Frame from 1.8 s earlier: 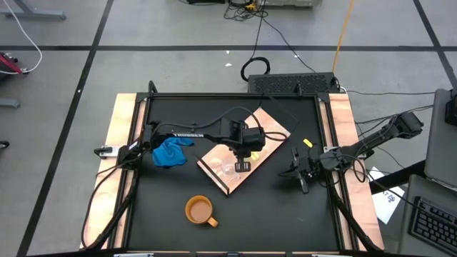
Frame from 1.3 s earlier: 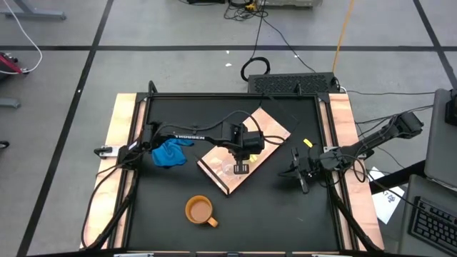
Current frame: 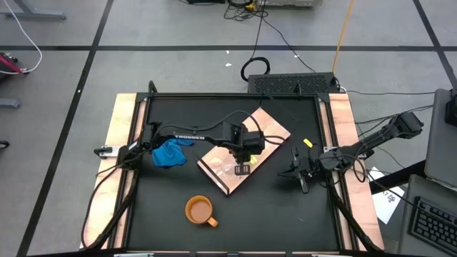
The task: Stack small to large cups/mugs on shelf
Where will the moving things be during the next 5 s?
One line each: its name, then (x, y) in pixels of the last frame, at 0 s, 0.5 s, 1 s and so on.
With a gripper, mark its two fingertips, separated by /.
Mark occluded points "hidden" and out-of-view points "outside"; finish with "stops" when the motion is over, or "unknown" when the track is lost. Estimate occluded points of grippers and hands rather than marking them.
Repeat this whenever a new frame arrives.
left gripper: (241, 148)/(241, 138) (237, 150)/(238, 135) (217, 151)/(218, 132) (204, 157)/(204, 139) (200, 163)/(200, 151) (196, 169)/(196, 165) (191, 163)/(191, 161) (184, 158)/(184, 157) (180, 162)/(180, 161) (180, 166)/(180, 165) (181, 167)/(181, 166)

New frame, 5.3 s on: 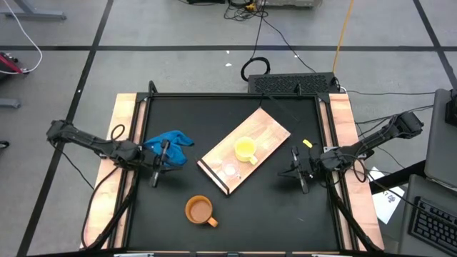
left gripper: (182, 169)/(182, 168) (186, 180)/(187, 179) (191, 188)/(192, 186) (192, 182)/(193, 181) (189, 174)/(189, 173) stops
right gripper: (278, 176)/(278, 173) (278, 176)/(278, 173) (278, 176)/(278, 173) (278, 175)/(278, 173) (278, 177)/(278, 174) (275, 181)/(275, 179) (257, 187)/(256, 184) (241, 194)/(240, 192) (231, 204)/(224, 196) (225, 214)/(216, 204) (221, 218)/(211, 208)

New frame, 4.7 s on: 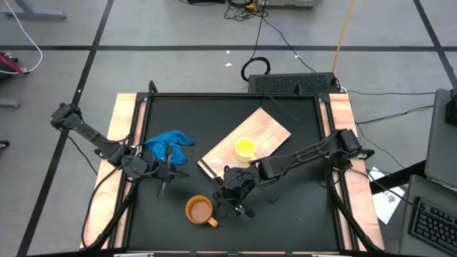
left gripper: (189, 176)/(189, 175) (189, 176)/(189, 175) (188, 178)/(188, 177) (188, 182)/(188, 180) (186, 183)/(186, 181) (186, 182)/(186, 181) (186, 182)/(186, 181) (186, 183)/(186, 181) (188, 196)/(191, 193) (189, 199)/(196, 190) (192, 201)/(200, 188)
right gripper: (223, 218)/(214, 207) (221, 218)/(210, 208) (230, 215)/(222, 208) (247, 199)/(244, 195) (269, 183)/(268, 181) (280, 179)/(280, 177) (284, 177)/(284, 176) (288, 176)/(288, 175) stops

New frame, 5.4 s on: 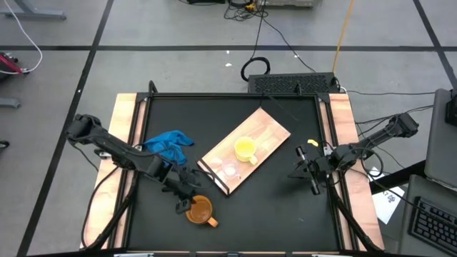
orange mug: (200, 210) (200, 210) (199, 210) (200, 220) (203, 229) (221, 226) (249, 215) (264, 219) (262, 212) (259, 214) (256, 215)
left gripper: (195, 203)/(204, 190) (196, 204)/(204, 193) (198, 200)/(200, 196) (201, 207)/(204, 204) (206, 214)/(208, 211) (222, 209)/(225, 207) (249, 198)/(251, 195) (265, 203)/(267, 200) (260, 201)/(262, 197) (257, 202)/(259, 198) (255, 204)/(256, 200)
right gripper: (287, 177)/(287, 176) (286, 177)/(286, 176) (286, 177)/(286, 176) (286, 177)/(286, 176) (286, 177)/(286, 176) (287, 177)/(287, 175) (288, 175)/(288, 173) (288, 168)/(288, 167) stops

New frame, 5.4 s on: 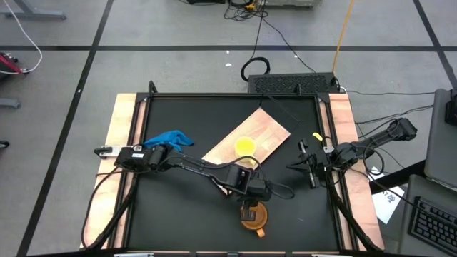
left gripper: (253, 205)/(254, 201) (253, 204)/(255, 200) (254, 204)/(256, 198) (252, 203)/(257, 190) (242, 198)/(249, 181) (209, 187)/(218, 169) (204, 152)/(204, 150) (194, 155)/(194, 153) (191, 151)/(191, 149) stops
right gripper: (286, 167)/(286, 166) (286, 168)/(286, 166) (285, 168)/(285, 166) (285, 168)/(285, 166) (285, 168)/(285, 167) (285, 168)/(285, 167) (285, 168)/(285, 167) (281, 170)/(281, 168) (275, 173)/(275, 171) (265, 192)/(264, 189) (261, 208)/(256, 199)

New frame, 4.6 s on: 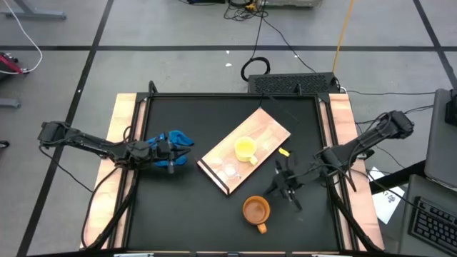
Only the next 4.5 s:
orange mug: (256, 211) (256, 211) (256, 211) (256, 211) (256, 211) (257, 212) (260, 213) (262, 210) (271, 197) (275, 186)
right gripper: (264, 196)/(262, 193) (260, 208)/(255, 198) (259, 207)/(249, 193) (258, 205)/(245, 191) (257, 205)/(242, 191) (256, 206)/(238, 194) (256, 203)/(238, 195) (260, 197)/(242, 190) (269, 183)/(262, 178) (275, 173)/(272, 169)

